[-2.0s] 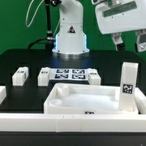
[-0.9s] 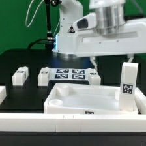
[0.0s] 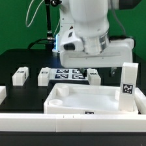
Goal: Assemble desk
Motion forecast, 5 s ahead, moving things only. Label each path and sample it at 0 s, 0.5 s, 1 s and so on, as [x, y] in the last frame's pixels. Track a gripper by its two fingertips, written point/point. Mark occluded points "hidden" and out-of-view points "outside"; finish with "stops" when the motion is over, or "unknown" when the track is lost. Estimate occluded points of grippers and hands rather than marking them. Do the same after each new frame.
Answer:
white desk leg: [94, 77] [94, 77] [94, 77] [95, 77] [95, 77] [93, 70] [93, 65] [87, 57] [75, 50] [68, 54] [66, 63]
gripper: [86, 76]/[107, 76] [86, 76]/[106, 76] [87, 80]/[107, 80] [92, 80]/[101, 80] [92, 80]/[101, 80] [89, 67]/[98, 67] [87, 67]/[97, 67] [74, 48]/[84, 47] [72, 50]/[82, 49] [62, 37]/[73, 35] [58, 51]/[71, 51]

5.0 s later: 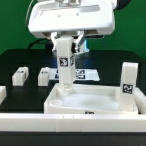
white desk leg: [66, 63] [59, 68] [53, 72] [53, 74] [54, 76] [56, 78] stops
gripper: [58, 51]/[71, 51] [55, 57]/[67, 57] [45, 60]/[57, 61] [47, 61]/[59, 62] [47, 63]/[59, 63] [50, 67]/[62, 68] [49, 68]/[65, 70] [44, 68]/[70, 70] [43, 63]/[70, 64] [46, 63]/[72, 62] [48, 63]/[74, 62]

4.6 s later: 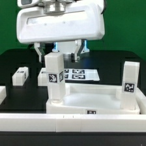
white desk leg: [55, 78] [56, 78] [57, 82] [58, 83] [59, 84] [59, 84] [59, 84] [59, 84] [59, 83] [60, 83] [61, 83]
white desk tabletop: [93, 101] [93, 101] [96, 101] stops
white desk leg: [130, 86] [130, 86] [135, 84] [134, 82] stops
gripper: [47, 63]/[73, 62] [49, 63]/[73, 62] [58, 63]/[63, 63] [60, 63]/[61, 63] [37, 50]/[52, 48] [30, 52]/[62, 48] [42, 70]/[74, 67] [46, 72]/[68, 70] [50, 71]/[63, 71] [54, 70]/[60, 73] [58, 69]/[59, 72]

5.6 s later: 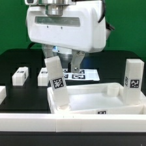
white desk leg: [58, 82] [58, 82] [58, 82] [58, 82] [58, 82] [58, 83] [59, 83] [60, 83] [60, 83] [63, 83] [65, 83]
gripper: [51, 65]/[71, 71] [45, 65]/[72, 68] [39, 65]/[68, 66] [40, 67]/[69, 68] [47, 67]/[78, 68] [43, 66]/[74, 67] [49, 68]/[72, 70] [56, 68]/[67, 70] [64, 68]/[67, 72] [77, 70]/[75, 74] [65, 63]/[80, 70]

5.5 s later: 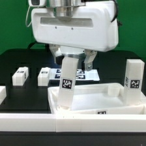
white desk leg: [67, 83] [67, 83] [64, 83] [63, 83] [63, 83] [63, 84] [66, 84] [64, 84] [63, 84] stops
gripper: [59, 66]/[84, 70] [60, 71]/[75, 74] [61, 72]/[70, 74] [63, 72]/[63, 75] [65, 67]/[72, 73] [62, 67]/[85, 71] [46, 71]/[76, 72] [53, 72]/[70, 73] [58, 72]/[68, 74] [62, 72]/[62, 75] [59, 71]/[77, 76]

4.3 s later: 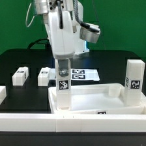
white desk tabletop: [96, 102] [97, 102] [97, 102] [97, 102] [97, 102] [98, 102] [99, 103] stops
white desk leg: [134, 83] [135, 84] [136, 84] [136, 84] [136, 84] [136, 85] [137, 86] stops
gripper: [62, 72]/[64, 75] [60, 71]/[67, 76] [57, 72]/[79, 76] [51, 74]/[80, 75] [59, 74]/[70, 75] [66, 74]/[68, 77] [70, 74]/[66, 79] [63, 74]/[77, 79] [54, 72]/[79, 74] [58, 73]/[68, 75] [59, 73]/[60, 76]

